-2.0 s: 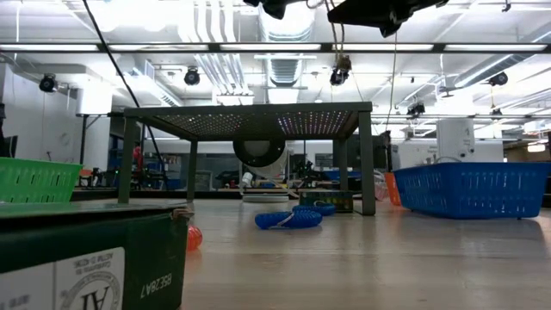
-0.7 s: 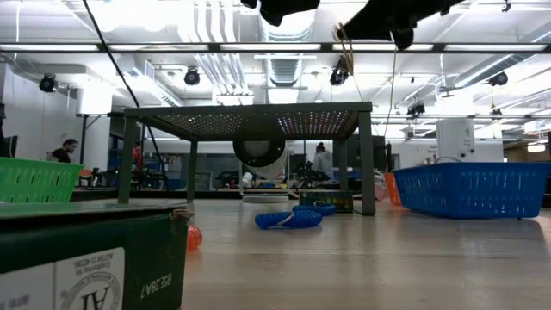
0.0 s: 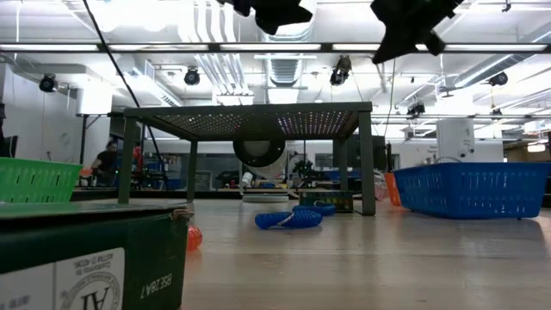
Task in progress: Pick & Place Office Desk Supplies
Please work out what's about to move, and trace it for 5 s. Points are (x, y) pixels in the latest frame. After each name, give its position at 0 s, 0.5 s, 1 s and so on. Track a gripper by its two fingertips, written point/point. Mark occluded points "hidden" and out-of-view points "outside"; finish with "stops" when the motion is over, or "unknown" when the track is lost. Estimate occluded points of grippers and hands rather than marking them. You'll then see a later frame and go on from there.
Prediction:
tan rubber band: (381, 76) (387, 112) (391, 140) hidden hidden hidden hidden hidden hidden hidden hidden
robot's left gripper: (309, 16)/outside (306, 21)/(294, 6) (303, 25)/(290, 10) stops
robot's right gripper: (373, 63)/(373, 63) (383, 87)/(383, 87) (401, 129)/(401, 129) (427, 147)/(427, 147) (430, 176)/(430, 176) (428, 180)/(428, 180) (422, 179)/(423, 179) (419, 179)/(425, 179) (417, 179)/(426, 179) (409, 163)/(417, 165) (400, 63)/(404, 71)

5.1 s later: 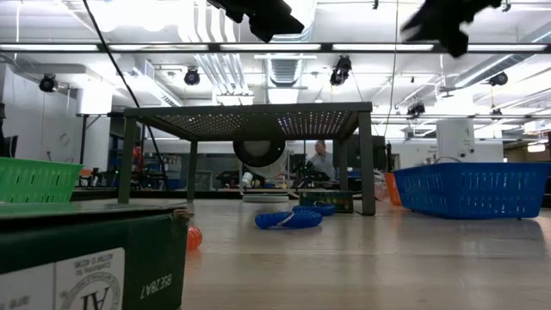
robot's left gripper: (301, 28)/(288, 12) (301, 28)/(289, 12) (299, 30)/(289, 10) (232, 37)/(228, 22) outside outside outside outside outside outside outside
robot's right gripper: (400, 35)/(402, 44) outside/(394, 3) (389, 20)/(387, 28) (395, 12)/(392, 19) stops

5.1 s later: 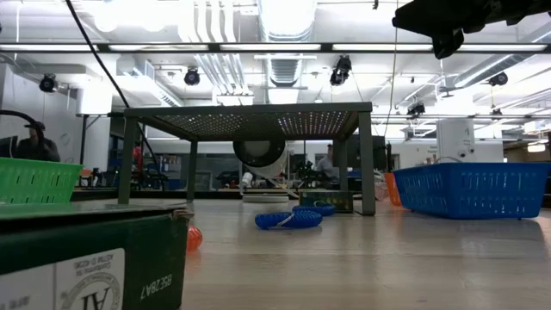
robot's left gripper: outside outside outside outside outside outside outside outside outside (281, 17)/(281, 17) (301, 24)/(301, 24)
robot's right gripper: (395, 16)/(393, 22) (395, 16)/(392, 23) (395, 16)/(393, 22) (395, 16)/(392, 22) (395, 17)/(393, 22) (395, 17)/(393, 22) (395, 17)/(393, 22) (395, 17)/(393, 22) (395, 17)/(393, 22) (395, 16)/(393, 21) outside

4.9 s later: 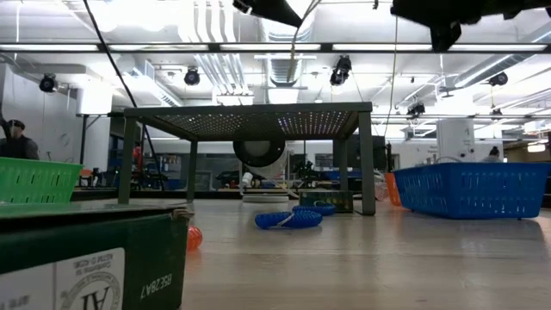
tan rubber band: (300, 34) (306, 32) (307, 43) (305, 45) (303, 47) (307, 40) (313, 46) (320, 52) (325, 56) (326, 54) (331, 57)
robot's left gripper: (300, 22)/(300, 22) (301, 27)/(301, 27) (298, 32)/(298, 32) (296, 37)/(296, 37) (296, 38)/(296, 38) (302, 31)/(302, 31) (305, 32)/(305, 32) (318, 42)/(318, 43) (319, 50)/(319, 50) (323, 42)/(323, 42) (323, 41)/(323, 41)
robot's right gripper: (392, 5)/(390, 11) outside (345, 11)/(347, 12) (351, 33)/(350, 28) (349, 30)/(346, 20) (344, 27)/(342, 17) (343, 25)/(342, 17) (339, 10)/(342, 10) (337, 20)/(340, 21) (337, 25)/(340, 26) (339, 43)/(343, 43)

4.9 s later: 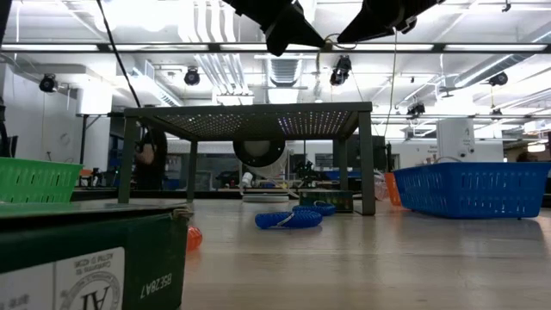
tan rubber band: (331, 57) (331, 58) (331, 59) (328, 59) (341, 68) (351, 74) (360, 65) (390, 50) (408, 89) (410, 116) (414, 131)
robot's left gripper: (323, 41)/(323, 41) (323, 41)/(323, 41) (323, 41)/(323, 41) (323, 42)/(323, 42) (321, 43)/(323, 45) (320, 41)/(324, 47) (319, 42)/(323, 49) (297, 11)/(301, 15) outside/(266, 1) (259, 14)/(258, 16) (259, 14)/(258, 16)
robot's right gripper: (339, 41)/(343, 41) (341, 49)/(344, 49) (344, 51)/(344, 51) (344, 51)/(344, 51) (344, 51)/(344, 51) (344, 51)/(344, 51) (358, 37)/(358, 37) (389, 19)/(389, 19) (401, 59)/(401, 59) (413, 97)/(413, 97) (423, 108)/(423, 108)

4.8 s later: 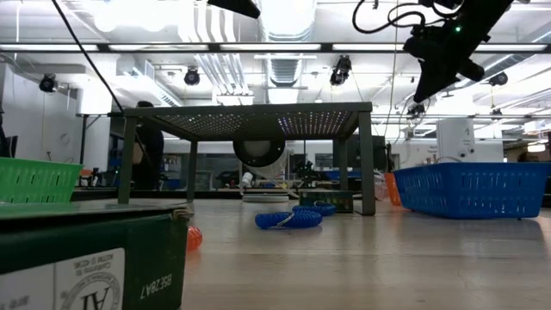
tan rubber band: (404, 126) (430, 139) (437, 158) hidden hidden hidden hidden hidden hidden hidden hidden
robot's left gripper: (259, 14)/(258, 16) (259, 14)/(258, 16) (259, 14)/(258, 15) (260, 13)/(259, 14) (259, 14)/(258, 16) (259, 14)/(258, 16) (258, 16)/(257, 18) (258, 16)/(257, 18) (258, 16)/(257, 17) (258, 16)/(257, 17) (245, 32)/(246, 29)
robot's right gripper: (416, 102)/(416, 102) (427, 117)/(427, 117) (446, 152)/(446, 152) (433, 167)/(433, 167) (428, 190)/(429, 190) (423, 191)/(423, 191) (417, 188)/(421, 189) (414, 188)/(424, 189) (407, 171)/(416, 174) (398, 120)/(404, 126) (388, 75)/(391, 83)

